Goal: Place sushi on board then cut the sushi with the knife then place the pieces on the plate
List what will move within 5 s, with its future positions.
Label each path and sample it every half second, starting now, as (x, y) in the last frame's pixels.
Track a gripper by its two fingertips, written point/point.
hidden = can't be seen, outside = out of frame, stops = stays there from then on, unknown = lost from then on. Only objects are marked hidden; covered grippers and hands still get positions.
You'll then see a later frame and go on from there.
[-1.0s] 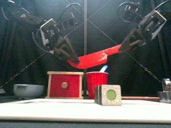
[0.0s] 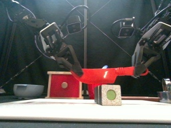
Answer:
red plastic knife: (106, 75) (106, 76) (106, 76) (107, 76) (107, 81) (108, 87) (108, 91) (107, 88) (108, 73) (109, 72) (110, 78)
robot's left gripper: (74, 75)/(73, 73) (74, 76)/(73, 74) (76, 75)/(75, 73) (75, 75)/(74, 74) (75, 78)/(74, 76) (74, 83)/(73, 82) (73, 90)/(72, 89) (74, 90)/(74, 90) (76, 72)/(75, 69) (74, 74)/(73, 72) (74, 78)/(72, 76)
robot's right gripper: (133, 74)/(132, 75) (132, 75)/(131, 76) (130, 75)/(129, 76) (130, 76)/(129, 76) (131, 77)/(131, 78) (135, 88)/(134, 89) (138, 94)/(137, 94) (132, 94)/(132, 94) (133, 70)/(132, 71) (138, 73)/(137, 73) (139, 77)/(138, 77)

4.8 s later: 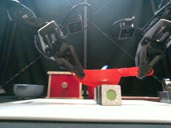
red plastic knife: (110, 76) (110, 82) (111, 89) (111, 92) (110, 83) (111, 73) (112, 74) (113, 80) (113, 86) (115, 90) (118, 81)
robot's left gripper: (74, 77)/(72, 75) (72, 83)/(71, 81) (71, 93)/(70, 92) (73, 93)/(71, 92) (75, 81)/(74, 79) (75, 72)/(73, 70) (74, 74)/(72, 71) (73, 75)/(71, 72) (72, 83)/(70, 81) (68, 92)/(66, 90) (70, 83)/(67, 79)
robot's right gripper: (139, 76)/(138, 77) (141, 82)/(140, 83) (146, 95)/(145, 96) (141, 95)/(141, 95) (137, 82)/(136, 82) (142, 70)/(141, 71) (144, 74)/(142, 75) (145, 77)/(144, 78) (148, 85)/(147, 86) (156, 92)/(155, 92) (154, 79)/(153, 81)

